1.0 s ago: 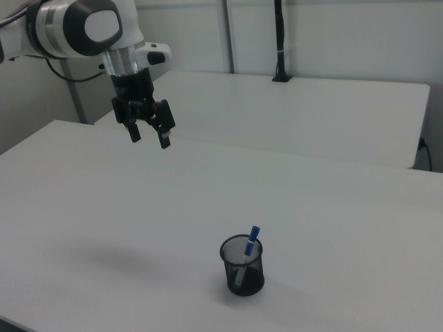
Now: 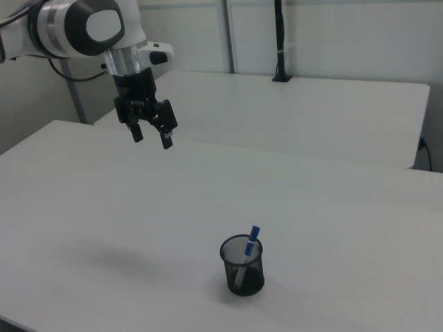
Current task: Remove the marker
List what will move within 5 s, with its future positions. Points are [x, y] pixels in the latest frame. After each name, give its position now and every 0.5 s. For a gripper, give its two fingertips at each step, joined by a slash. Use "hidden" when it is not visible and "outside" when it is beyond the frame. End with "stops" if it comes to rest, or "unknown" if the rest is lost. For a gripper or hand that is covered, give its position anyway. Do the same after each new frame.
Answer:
blue and white marker: [246, 259] [246, 259] [246, 259] [246, 259] [246, 259] [246, 259] [246, 259] [246, 258] [246, 255] [246, 253] [235, 217]
gripper: [168, 147]/[141, 141] [169, 145]/[142, 139] [178, 147]/[151, 140] [205, 160]/[177, 151] [240, 188]/[211, 177] [258, 202]/[229, 189] [263, 223]/[240, 211] [263, 235]/[246, 226] [259, 235]/[251, 231] [259, 231]/[254, 228] [257, 192]/[251, 190]

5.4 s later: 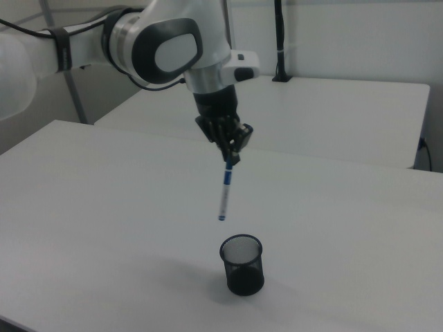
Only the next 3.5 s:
blue and white marker: [226, 188] [161, 184] [146, 197] [139, 206] [137, 211] [129, 213] [110, 209] [98, 206]
gripper: [236, 162]/[230, 160] [172, 160]/[166, 158] [144, 178]/[138, 177] [151, 184]/[146, 183] [158, 187]/[143, 184] [162, 177]/[143, 172] [162, 159]/[136, 152] [164, 154]/[138, 145]

